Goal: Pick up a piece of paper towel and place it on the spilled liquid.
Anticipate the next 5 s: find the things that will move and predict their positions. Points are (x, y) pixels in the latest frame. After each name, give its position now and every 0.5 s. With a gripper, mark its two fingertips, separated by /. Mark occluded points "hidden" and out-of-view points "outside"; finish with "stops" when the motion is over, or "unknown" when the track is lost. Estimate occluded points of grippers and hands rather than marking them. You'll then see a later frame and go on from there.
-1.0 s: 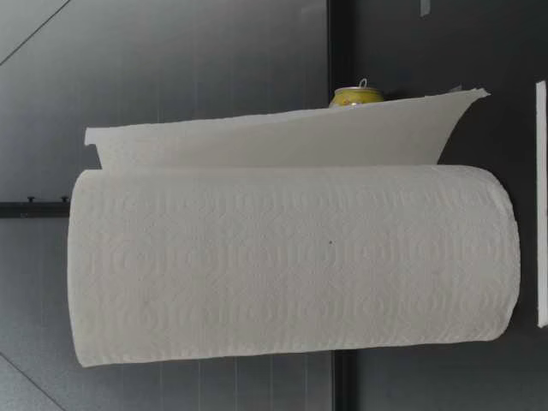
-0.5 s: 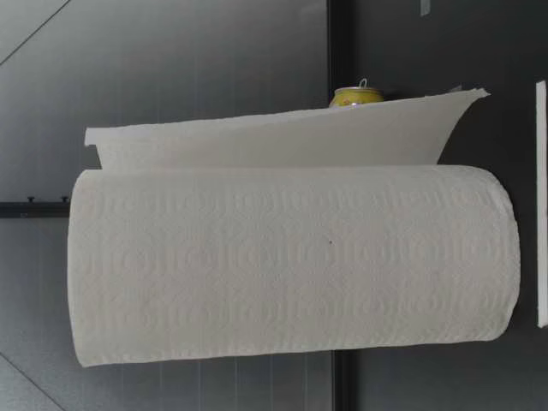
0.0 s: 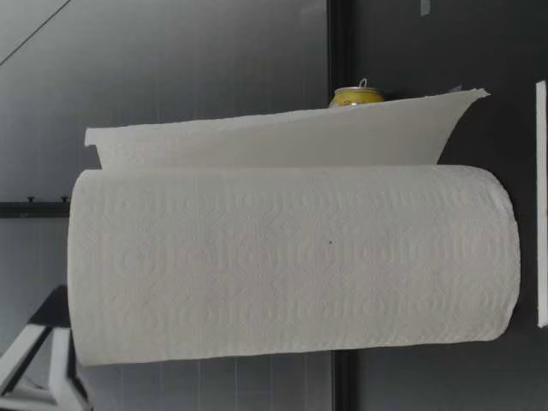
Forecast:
white paper towel sheet: (278, 146) (278, 146) (278, 146) (278, 143) (277, 135) (282, 126) (325, 97) (393, 49) (398, 21) (381, 21) (382, 26)
left gripper: (65, 286)/(96, 330) (77, 289)/(107, 313) (77, 289)/(107, 313) (77, 289)/(107, 313) (77, 290)/(107, 313) (78, 292)/(108, 314) (79, 295)/(109, 316) (79, 296)/(109, 317) (79, 300)/(109, 321) stops
right gripper: outside (73, 17)/(86, 0) (200, 98)/(218, 0) (208, 147)/(214, 116) (194, 152)/(199, 145) (207, 140)/(211, 133) (265, 58)/(269, 53) outside outside (312, 14)/(317, 9) (324, 24)/(326, 19)

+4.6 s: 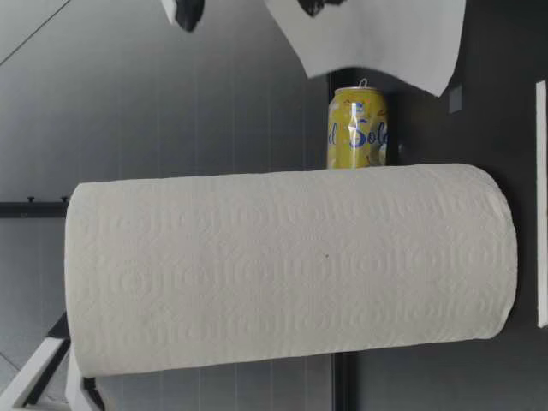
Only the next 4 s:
white paper towel sheet: (377, 21) (384, 27) (391, 33) (395, 35) stops
left gripper: (79, 302)/(109, 324) (78, 300)/(108, 322) (78, 298)/(108, 321) (39, 304)/(95, 331) (10, 308)/(86, 338) outside outside outside outside
right gripper: (312, 14)/(317, 9) (327, 27)/(328, 21) (342, 40)/(340, 34) (267, 53)/(257, 21) (208, 61)/(193, 9) outside outside outside outside

